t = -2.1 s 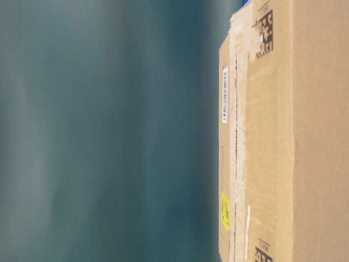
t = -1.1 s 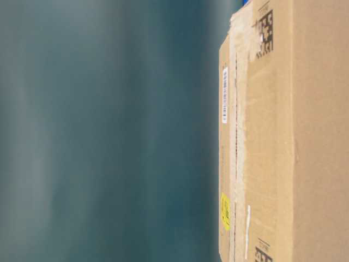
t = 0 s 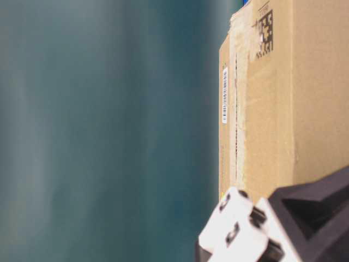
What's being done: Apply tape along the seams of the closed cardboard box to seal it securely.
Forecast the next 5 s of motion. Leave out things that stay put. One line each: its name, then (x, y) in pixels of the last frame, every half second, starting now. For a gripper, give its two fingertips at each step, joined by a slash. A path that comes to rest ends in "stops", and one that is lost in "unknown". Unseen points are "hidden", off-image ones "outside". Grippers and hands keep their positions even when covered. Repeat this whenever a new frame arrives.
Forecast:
strip of brown tape: hidden hidden (334, 106) (218, 86) (205, 97) (227, 116) (230, 126) (233, 134) (233, 134) (233, 136) (233, 139)
left gripper: (348, 161)/(348, 166) (348, 180)/(348, 185) (300, 135)/(307, 144) (175, 109)/(183, 114) (168, 120)/(174, 123) (192, 142)/(198, 145) (205, 155)/(211, 159) (220, 165)/(225, 169) (220, 164)/(225, 168) (222, 165)/(227, 169) (224, 168)/(229, 171)
right gripper: outside outside outside outside outside outside (118, 38)/(112, 39) (161, 114)/(155, 116) (187, 133)/(180, 134) (232, 137)/(225, 139) (237, 134)/(230, 136)

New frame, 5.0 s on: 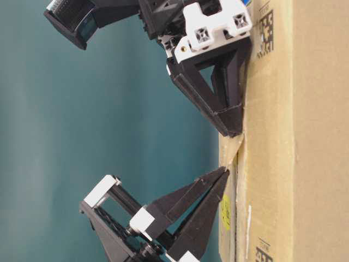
strip of brown tape: (233, 139) (236, 143) (236, 146) (235, 150) (235, 154) (236, 157) (236, 157) (234, 157) (236, 157) (238, 158) (240, 158)
left gripper: (224, 168)/(229, 171) (212, 147)/(237, 171) (206, 139)/(239, 175) (206, 149)/(233, 185) (200, 158)/(227, 194) (190, 162)/(215, 196) (159, 148)/(180, 161) (183, 160)/(191, 163) (201, 157)/(208, 161) (219, 155)/(225, 159) (237, 152)/(243, 157)
right gripper: (237, 134)/(230, 136) (239, 133)/(232, 135) (239, 134)/(232, 135) (238, 134)/(231, 135) (238, 134)/(231, 135) (238, 133)/(231, 135) (238, 133)/(231, 135) (218, 132)/(212, 134) (224, 141)/(217, 142) (230, 150)/(224, 151) (236, 159)/(230, 160)

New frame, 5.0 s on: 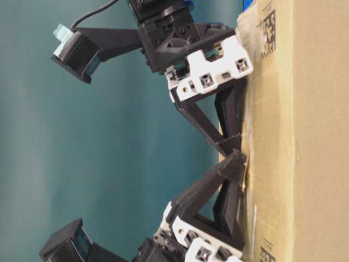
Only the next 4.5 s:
left gripper: (238, 152)/(244, 157) (233, 150)/(240, 155) (229, 148)/(237, 153) (235, 149)/(242, 154) (242, 167)/(250, 171) (211, 197)/(219, 201) (158, 217)/(166, 221) outside outside outside
right gripper: (237, 159)/(231, 160) (232, 158)/(226, 159) (227, 156)/(221, 157) (236, 160)/(229, 161) (243, 150)/(236, 152) (204, 114)/(198, 116) (141, 83)/(135, 85) outside outside outside

